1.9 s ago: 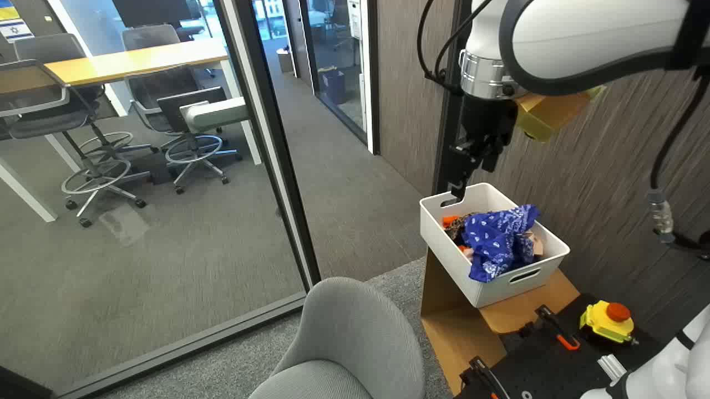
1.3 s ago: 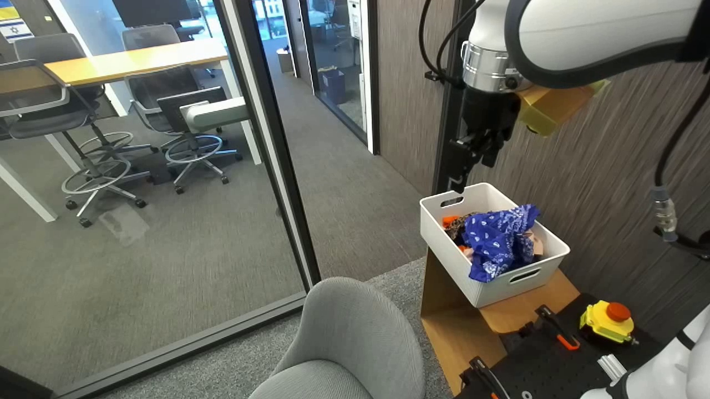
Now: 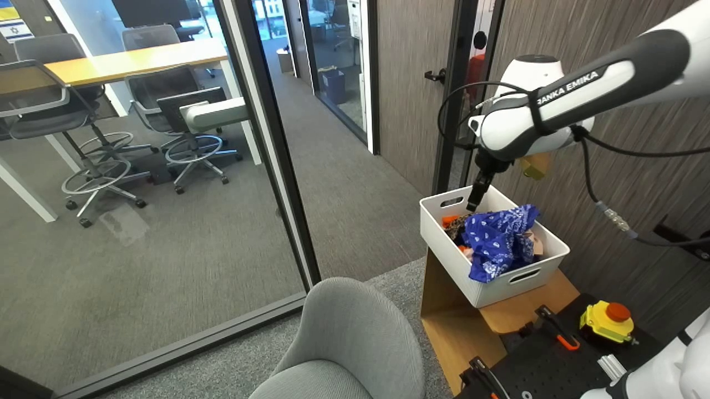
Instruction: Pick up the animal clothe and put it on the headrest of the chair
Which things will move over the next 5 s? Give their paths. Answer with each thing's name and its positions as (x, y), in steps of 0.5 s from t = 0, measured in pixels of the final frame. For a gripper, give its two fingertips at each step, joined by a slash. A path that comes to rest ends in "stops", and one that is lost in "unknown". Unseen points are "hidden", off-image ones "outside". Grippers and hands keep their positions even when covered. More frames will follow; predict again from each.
animal print cloth: (458, 229) (458, 229) (458, 229) (458, 229) (456, 229) (456, 230) (457, 231) (459, 230) (459, 229) (461, 226) (465, 217)
gripper: (480, 189)/(472, 209) (471, 204)/(473, 223) (474, 203)/(480, 221) (461, 201)/(468, 218) (460, 210)/(466, 226) (462, 219)/(466, 235) (463, 223)/(466, 237) (465, 230)/(466, 235) (466, 232)/(467, 234) (468, 231)/(468, 233) (474, 220)/(474, 221)

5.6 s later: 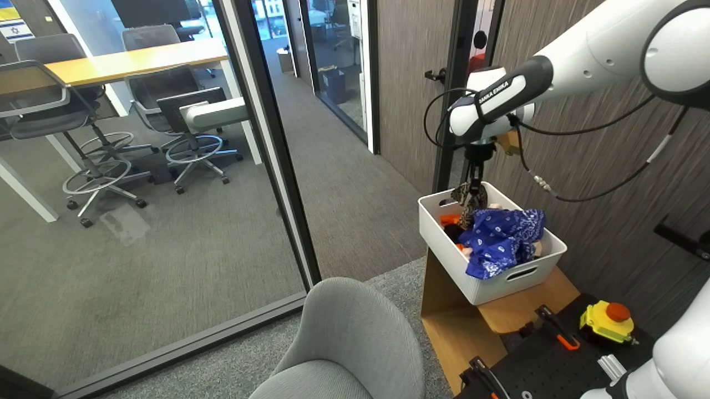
animal print cloth: (470, 207) (449, 198) (420, 196) (405, 209) (401, 228) (399, 256) (397, 284) (388, 305) (381, 323) stops
gripper: (475, 192)/(475, 194) (455, 172)/(454, 173) (420, 155)/(420, 157) (388, 169)/(388, 171) (389, 194)/(390, 196) (395, 217)/(395, 219) (389, 259)/(389, 261) (371, 300)/(373, 303) (363, 329)/(364, 331) stops

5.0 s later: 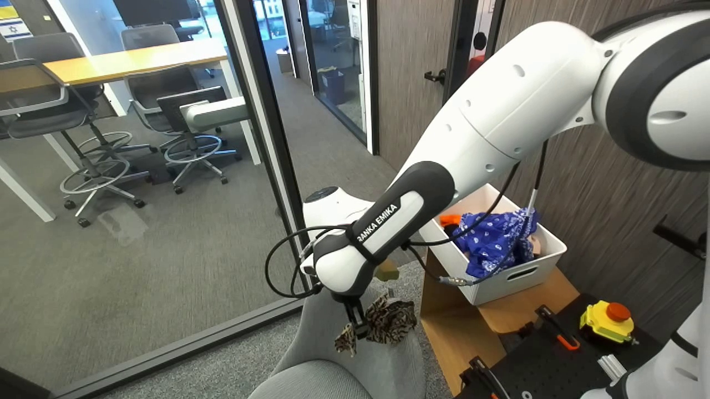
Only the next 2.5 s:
gripper: (360, 331)/(362, 336) (354, 319)/(362, 339) (372, 280)/(373, 309) (426, 241)/(418, 271) (510, 206)/(490, 233) (630, 174)/(595, 192)

